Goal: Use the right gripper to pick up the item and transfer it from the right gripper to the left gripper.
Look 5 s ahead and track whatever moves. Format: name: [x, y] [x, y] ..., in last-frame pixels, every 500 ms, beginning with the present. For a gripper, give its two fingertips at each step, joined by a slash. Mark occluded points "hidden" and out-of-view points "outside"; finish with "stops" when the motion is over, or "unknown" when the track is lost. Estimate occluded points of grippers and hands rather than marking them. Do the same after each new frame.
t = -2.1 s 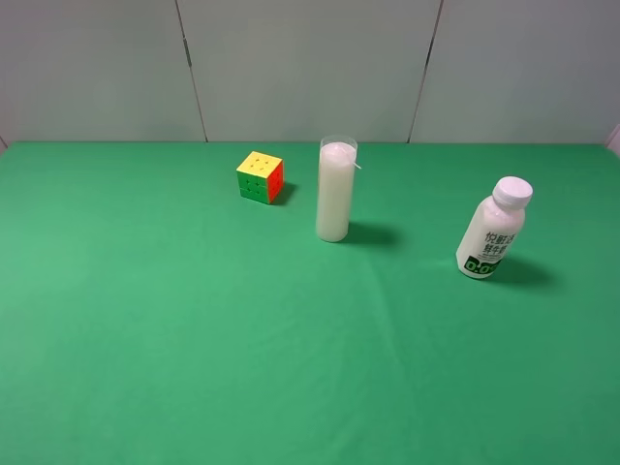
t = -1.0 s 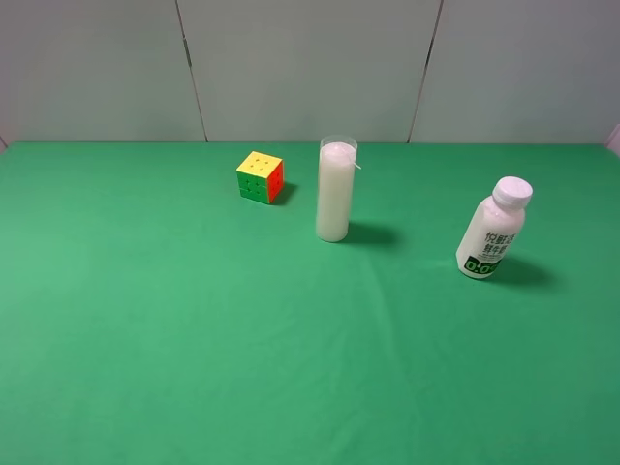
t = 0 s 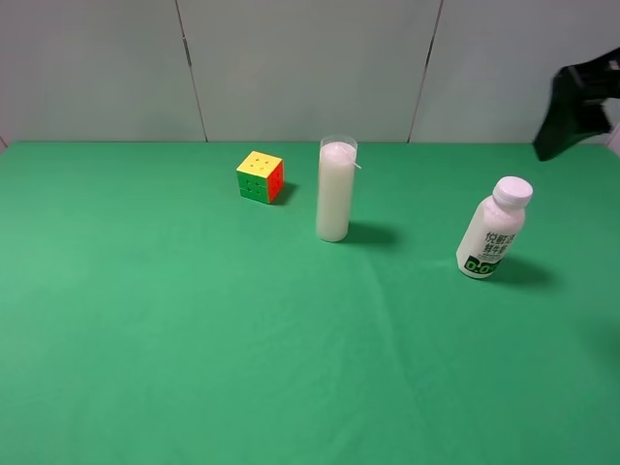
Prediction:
white milk bottle: [493, 230] [493, 230] [493, 230] [493, 230] [493, 230] [493, 230] [494, 230] [494, 230] [495, 193] [496, 152] [495, 111]
right gripper: [541, 158]/[618, 162] [511, 175]/[589, 178] [480, 192]/[558, 194] [461, 217]/[537, 218] [459, 229]/[533, 228] [462, 231]/[527, 229] [475, 231]/[518, 228] [475, 231]/[518, 228] [475, 191]/[522, 191] [475, 145]/[525, 150] [473, 102]/[527, 110]

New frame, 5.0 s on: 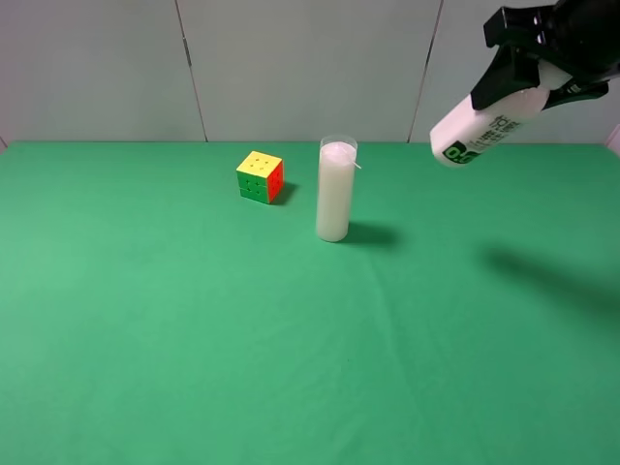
white milk bottle: [497, 113] [478, 89] [459, 64] [448, 51] [439, 38] [421, 18] [406, 14] [399, 11] [397, 10] [393, 10] [387, 16]
left gripper: outside outside outside [100, 167]/[38, 86] [161, 117]/[123, 34] [199, 65]/[167, 0] [245, 66]/[217, 0] [281, 59]/[256, 0] [313, 49]/[288, 0] [340, 44]/[316, 0] [357, 54]/[333, 0]
right gripper: [475, 104]/[529, 111] [456, 78]/[510, 88] [438, 51]/[492, 64] [427, 37]/[481, 51] [420, 25]/[474, 40] [405, 4]/[459, 21] [393, 1]/[445, 17] [387, 0]/[439, 14] [384, 0]/[436, 13] [380, 0]/[433, 13] [373, 2]/[428, 16]

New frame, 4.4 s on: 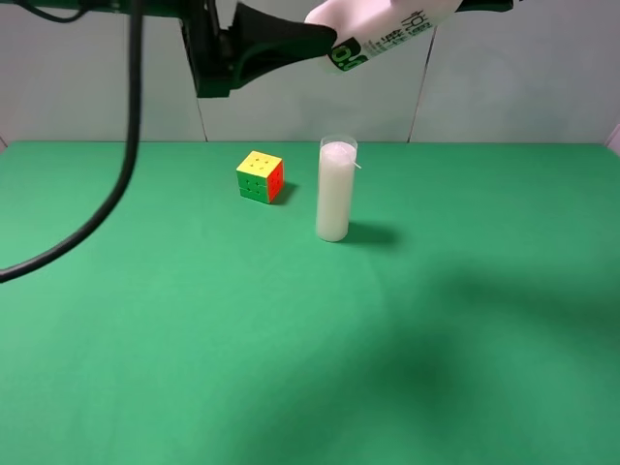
white milk bottle: [395, 9] [388, 15] [382, 21] [378, 24] [379, 24] [379, 19] [380, 16] [379, 18] [378, 18] [374, 27] [354, 29]
left gripper: [335, 41]/[312, 0] [353, 51]/[328, 0] [370, 62]/[344, 0] [393, 85]/[365, 0] [395, 78]/[370, 3] [391, 65]/[371, 7] [393, 60]/[373, 2] [391, 62]/[371, 4] [390, 63]/[370, 5] [385, 70]/[364, 12] [366, 71]/[345, 13]
right gripper: [382, 0]/[434, 12] [375, 2]/[429, 15] [369, 3]/[424, 19] [365, 4]/[421, 21] [366, 5]/[422, 22] [367, 1]/[422, 17] [367, 0]/[424, 13] [361, 0]/[430, 13] [370, 0]/[440, 6] outside outside

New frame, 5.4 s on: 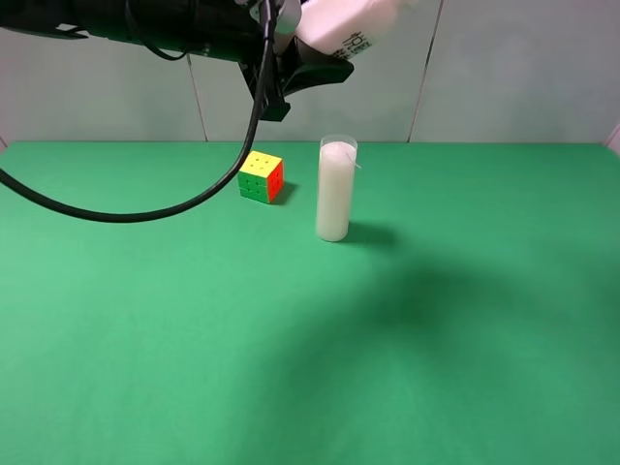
white milk bottle: [339, 26] [327, 42] [305, 22] [293, 9] [294, 6] [294, 5] [294, 3] [294, 1] [294, 1] [289, 3] [240, 16]
left gripper: [353, 70]/[331, 11] [336, 87]/[315, 28] [319, 71]/[298, 16] [311, 59]/[289, 6] [312, 57]/[290, 4] [312, 56]/[290, 3] [313, 54]/[290, 2] [313, 52]/[291, 0] [313, 52]/[291, 0] [307, 53]/[284, 2] [260, 61]/[227, 18]

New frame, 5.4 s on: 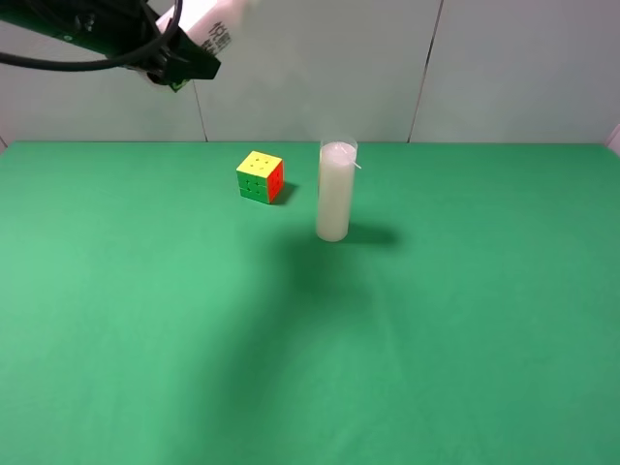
white milk bottle: [198, 27] [142, 65] [105, 84] [82, 89] [106, 117] [128, 170] [130, 180] [131, 189] [132, 193] [132, 202] [134, 215]
left gripper: [218, 68]/[177, 32] [165, 95]/[121, 69] [132, 107]/[85, 90] [116, 108]/[67, 100] [134, 134]/[90, 124] [151, 183]/[111, 174] [154, 192]/[113, 184] [155, 198]/[113, 192] [155, 202]/[113, 198] [157, 211]/[111, 208] [160, 211]/[103, 207]

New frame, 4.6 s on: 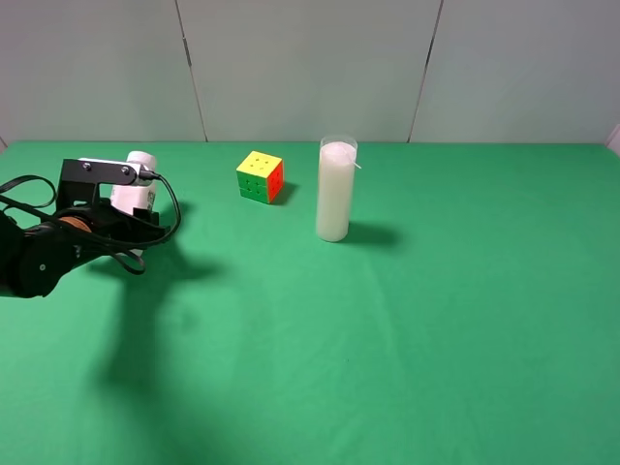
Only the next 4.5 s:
white milk bottle: [132, 204] [134, 217] stops
left gripper: [157, 213]/[110, 210] [160, 210]/[102, 206] [159, 198]/[95, 194] [146, 158]/[69, 149] [113, 108]/[39, 88] [37, 82]/[0, 58] outside outside outside outside

